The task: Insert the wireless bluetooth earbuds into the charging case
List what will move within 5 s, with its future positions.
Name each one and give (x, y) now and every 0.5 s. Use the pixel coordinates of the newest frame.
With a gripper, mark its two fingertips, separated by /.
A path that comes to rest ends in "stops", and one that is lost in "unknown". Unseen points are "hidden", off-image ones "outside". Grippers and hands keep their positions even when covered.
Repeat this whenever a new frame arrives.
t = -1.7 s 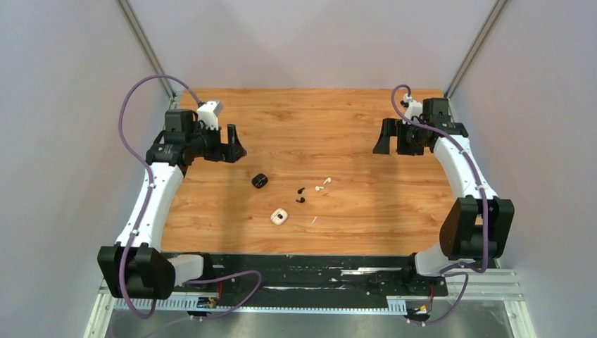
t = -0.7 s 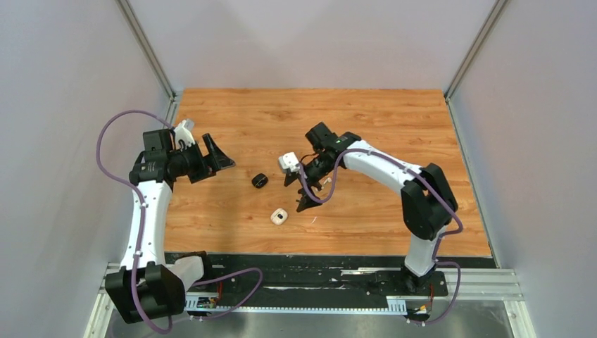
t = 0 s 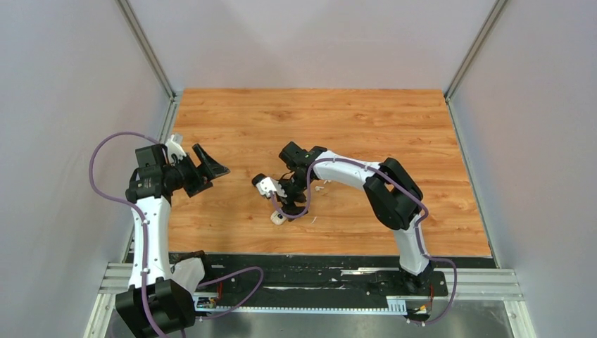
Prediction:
white charging case: (279, 217) (279, 217) (279, 217) (285, 207) (290, 160) (288, 134) (285, 133) (285, 133) (286, 144) (288, 164) (288, 166)
robot's left gripper: (212, 183)/(227, 169) (211, 185)/(227, 171) (212, 186)/(227, 173) (218, 188)/(231, 175) (253, 157)/(264, 159) (281, 140)/(285, 150) (287, 139)/(288, 145) (287, 137)/(288, 141) (288, 145)/(289, 149) (287, 167)/(287, 173) (288, 168)/(288, 175)
robot's right gripper: (289, 221)/(279, 203) (285, 223)/(276, 208) (286, 224)/(278, 211) (291, 219)/(287, 208) (298, 157)/(302, 144) (293, 143)/(298, 129) (287, 144)/(291, 129) (286, 143)/(290, 127) (293, 154)/(302, 122) (299, 172)/(301, 151) (296, 173)/(297, 155)

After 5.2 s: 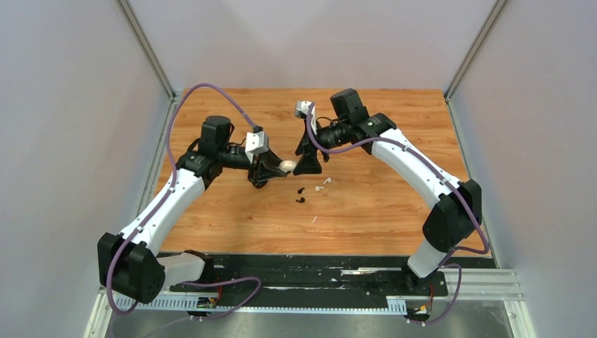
robot's left gripper: (288, 168)/(288, 175) (289, 174)/(289, 181) (292, 169)/(292, 176) (292, 169)/(292, 175) (291, 168)/(292, 174) (279, 152)/(287, 167) (283, 153)/(289, 162) (287, 158)/(292, 166) (288, 160)/(293, 168) (289, 165)/(292, 170) (292, 167)/(292, 167)
robot's right gripper: (294, 172)/(296, 154) (293, 166)/(297, 148) (298, 162)/(300, 153) (298, 163)/(299, 157) (298, 160)/(298, 159) (301, 160)/(301, 159) (296, 158)/(296, 157) (295, 168)/(295, 166) stops

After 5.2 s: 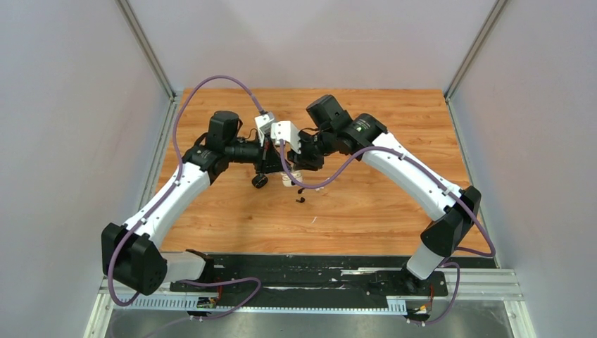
white charging case: (291, 177) (282, 172) (272, 167) (271, 174) (271, 176) (271, 177) (271, 177) (271, 177) (271, 177) (274, 163) (277, 150)
first white earbud: (327, 180) (327, 180) (327, 180) (327, 180) (327, 180) (327, 180) (327, 180) (328, 180) (329, 178) (307, 166) (287, 156)
robot's left gripper: (291, 168)/(291, 168) (282, 165)/(282, 165) (272, 160)/(272, 160) (271, 167)/(271, 167) (271, 169)/(271, 169) (270, 169)/(270, 169) (270, 170)/(270, 170) (270, 170)/(270, 170) (270, 170)/(270, 170) (274, 155)/(274, 155) (274, 143)/(274, 143)
robot's right gripper: (295, 168)/(295, 162) (333, 158)/(338, 145) (337, 188)/(341, 181) (332, 184)/(338, 179) (328, 181)/(335, 176) (327, 180)/(333, 176) (327, 180)/(332, 176) (327, 180)/(330, 177) (330, 176)/(331, 176) (320, 138)/(320, 136) (286, 156)/(286, 154)

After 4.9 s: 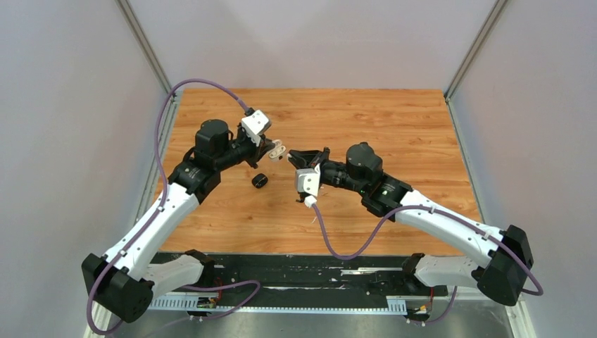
first white earbud: (288, 156) (279, 154) (271, 153) hidden hidden hidden hidden hidden hidden hidden hidden
robot's right gripper: (289, 157)/(289, 155) (276, 153)/(276, 151) (271, 153)/(271, 151) (271, 150)/(271, 148) (270, 152)/(270, 150) (271, 153)/(271, 149) (268, 148)/(268, 142) (270, 150)/(270, 147) stops

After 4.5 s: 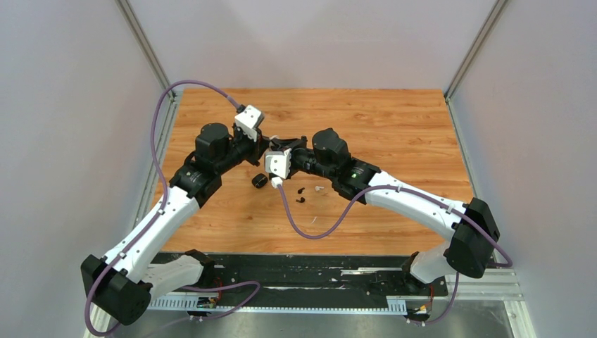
white charging case: (274, 145) (274, 144) (273, 144) (273, 144) (272, 143) (270, 145) (265, 150) (260, 155) stops
robot's left gripper: (272, 140)/(272, 140) (270, 139)/(270, 139) (270, 140)/(270, 140) (270, 139)/(270, 139) (269, 139)/(269, 139) (268, 138)/(268, 138) (264, 143)/(264, 143) (256, 148)/(256, 148) stops
robot's right gripper: (272, 146)/(272, 143) (272, 147)/(273, 144) (271, 149)/(271, 146) (270, 152)/(270, 143) (269, 153)/(269, 142) (284, 157)/(287, 138) (316, 187)/(320, 172) (328, 195)/(325, 180) (327, 195)/(323, 183) (323, 200)/(321, 192) (325, 204)/(323, 197)

